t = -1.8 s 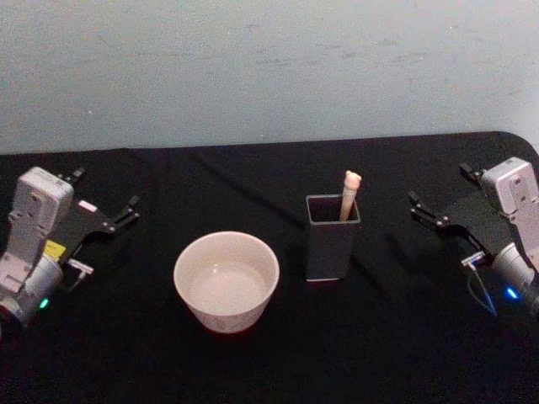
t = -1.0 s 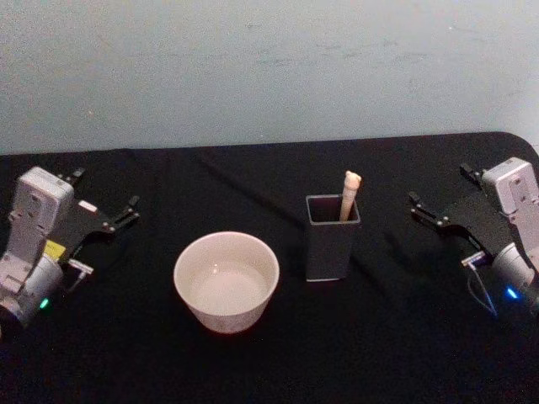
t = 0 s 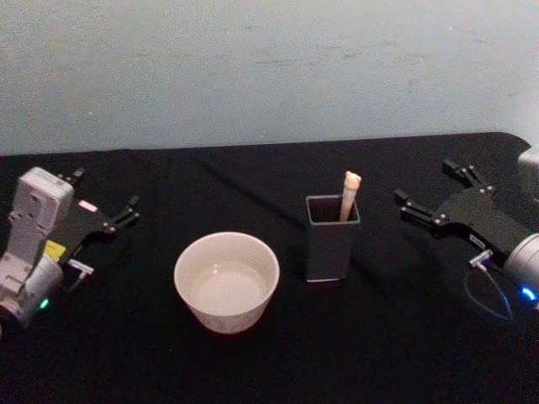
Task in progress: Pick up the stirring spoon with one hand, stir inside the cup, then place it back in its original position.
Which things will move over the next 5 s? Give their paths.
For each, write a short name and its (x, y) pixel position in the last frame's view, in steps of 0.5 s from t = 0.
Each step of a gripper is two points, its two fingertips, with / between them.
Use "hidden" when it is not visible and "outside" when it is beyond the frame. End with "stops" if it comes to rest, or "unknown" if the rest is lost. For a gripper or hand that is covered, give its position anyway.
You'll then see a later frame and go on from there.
metal spoon with cream handle: (344, 221) (344, 221) (344, 221) (344, 221) (344, 221) (344, 221) (344, 221) (347, 220) (347, 220) (347, 211) (346, 202)
robot's right gripper: (402, 193)/(448, 165) (369, 204)/(410, 173) (344, 203)/(384, 176) (336, 199)/(375, 174) (335, 193)/(375, 170) (335, 194)/(375, 170) (340, 190)/(368, 173) (351, 185)/(360, 179) (351, 185)/(360, 179) (350, 186)/(358, 181) (349, 174)/(358, 170)

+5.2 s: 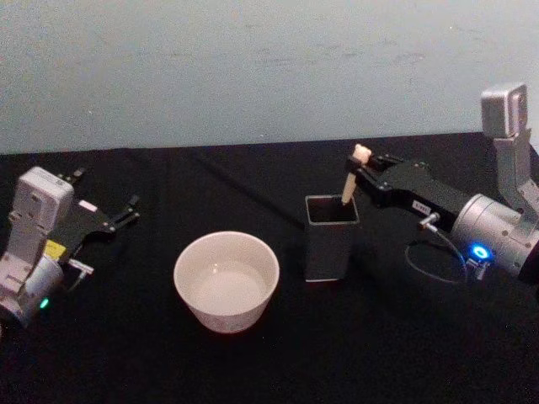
metal spoon with cream handle: (346, 199) (354, 167) (350, 139) (302, 168) (272, 198) (254, 227) (236, 257) (221, 267) (213, 258) (229, 236) (251, 250)
robot's right gripper: (353, 162)/(362, 157) (366, 127)/(375, 123) (368, 94)/(377, 90) (320, 111)/(329, 107) (272, 171)/(281, 164) (257, 199)/(265, 191) (236, 228)/(244, 218) (209, 242)/(217, 231) (202, 224)/(210, 215) (220, 198)/(228, 189) (252, 215)/(260, 206)

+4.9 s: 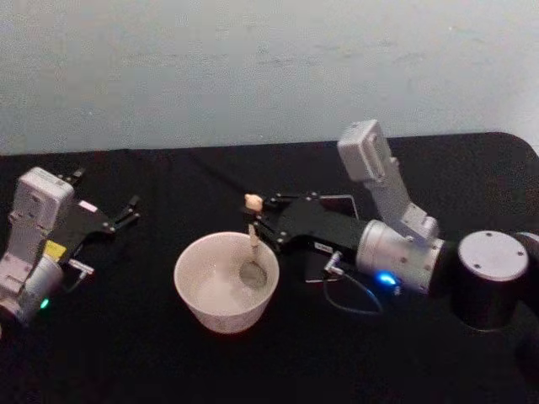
metal spoon with cream handle: (253, 243) (243, 277) (215, 280) (201, 260) (226, 236) (246, 244) (228, 268) (214, 265) (220, 247) (235, 243) (227, 252)
robot's right gripper: (246, 209)/(254, 200) (243, 247)/(250, 237) (209, 254)/(215, 243) (191, 230)/(199, 220) (219, 199)/(227, 190) (247, 215)/(254, 206) (227, 246)/(234, 236) (197, 238)/(204, 228) (209, 211)/(216, 202) (235, 219)/(242, 209) (221, 251)/(228, 240)

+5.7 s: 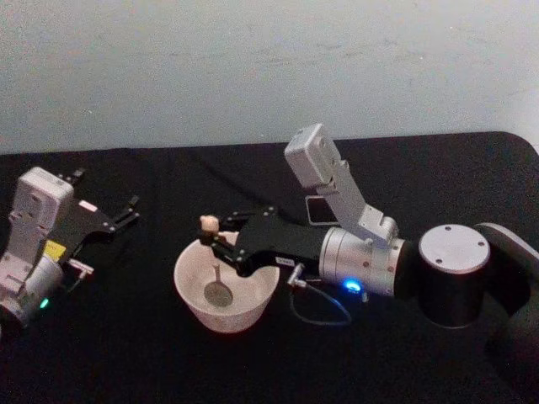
metal spoon with cream handle: (215, 263) (233, 245) (241, 237) (252, 219) (277, 193) (302, 166) (327, 150) (348, 155) (350, 174) (343, 197) (339, 210)
robot's right gripper: (206, 231)/(213, 221) (228, 212)/(236, 203) (236, 203)/(244, 195) (247, 183)/(255, 175) (269, 146)/(278, 140) (310, 121)/(319, 117) (345, 107)/(354, 103) (364, 113)/(374, 109) (360, 138)/(370, 133) (350, 160)/(359, 157) (346, 176)/(354, 173)

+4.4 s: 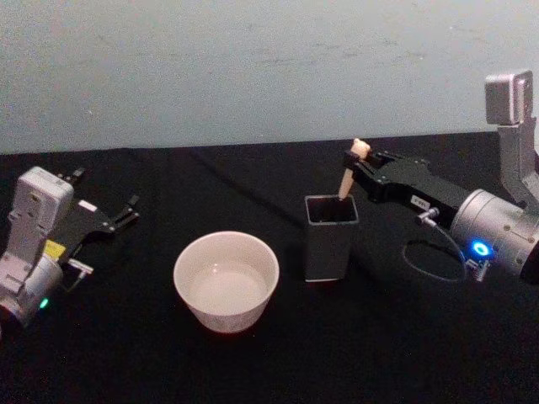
metal spoon with cream handle: (344, 194) (340, 207) (337, 219) (338, 221) stops
robot's right gripper: (351, 157)/(361, 153) (346, 174)/(355, 170) (343, 183)/(352, 180) (342, 188)/(351, 184) (343, 187)/(352, 184) (332, 189)/(358, 180) (330, 175)/(372, 158) (382, 121)/(435, 109) (389, 183)/(440, 169) (385, 193)/(435, 179) (386, 192)/(436, 178)

